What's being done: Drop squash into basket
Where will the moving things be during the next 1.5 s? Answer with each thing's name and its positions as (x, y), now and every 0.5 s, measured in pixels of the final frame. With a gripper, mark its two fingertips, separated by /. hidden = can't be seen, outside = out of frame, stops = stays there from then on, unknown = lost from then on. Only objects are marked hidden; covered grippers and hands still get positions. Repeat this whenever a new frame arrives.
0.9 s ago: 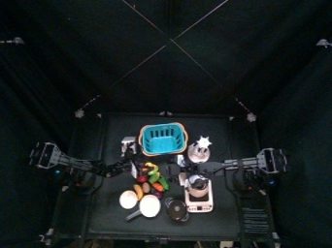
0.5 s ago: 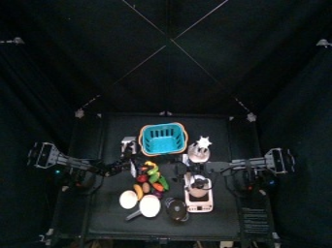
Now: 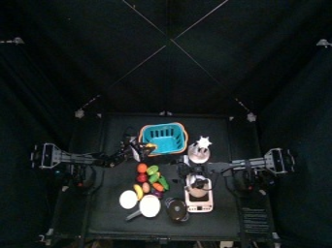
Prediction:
yellow toy squash: (149, 147) (155, 138) (153, 142) (152, 145)
left gripper: (155, 149)/(150, 143) (159, 139)/(155, 136) (162, 140)/(157, 136) (164, 141)/(159, 136)

